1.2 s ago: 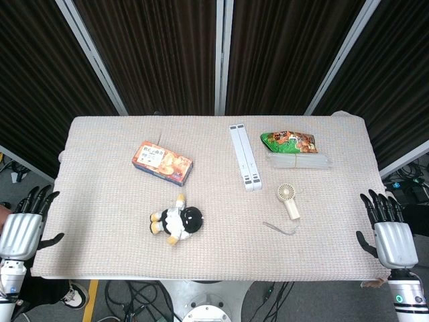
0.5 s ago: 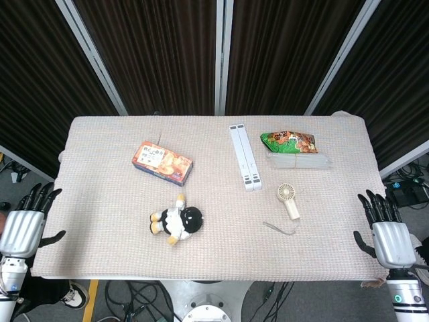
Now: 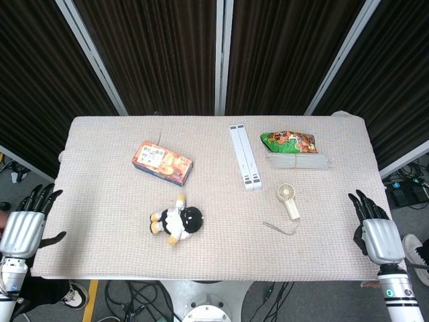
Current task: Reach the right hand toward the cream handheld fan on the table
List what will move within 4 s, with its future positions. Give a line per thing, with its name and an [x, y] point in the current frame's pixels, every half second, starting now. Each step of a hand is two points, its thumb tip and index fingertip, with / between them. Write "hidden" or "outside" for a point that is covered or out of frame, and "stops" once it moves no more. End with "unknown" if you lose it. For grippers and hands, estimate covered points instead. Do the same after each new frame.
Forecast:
left robot hand: [65, 233]/[62, 191] [64, 234]/[60, 192] [62, 235]/[59, 193] [61, 234]/[57, 192] [58, 233]/[53, 192] [57, 233]/[52, 191] [57, 233]/[52, 191] [59, 232]/[54, 191] [67, 234]/[64, 193]
right robot hand: [359, 227]/[349, 195] [339, 223]/[328, 198] [319, 226]/[306, 202] [309, 225]/[296, 204] [304, 222]/[292, 201] [302, 221]/[291, 200] [302, 219]/[291, 198] [317, 215]/[306, 192] [370, 221]/[362, 188]

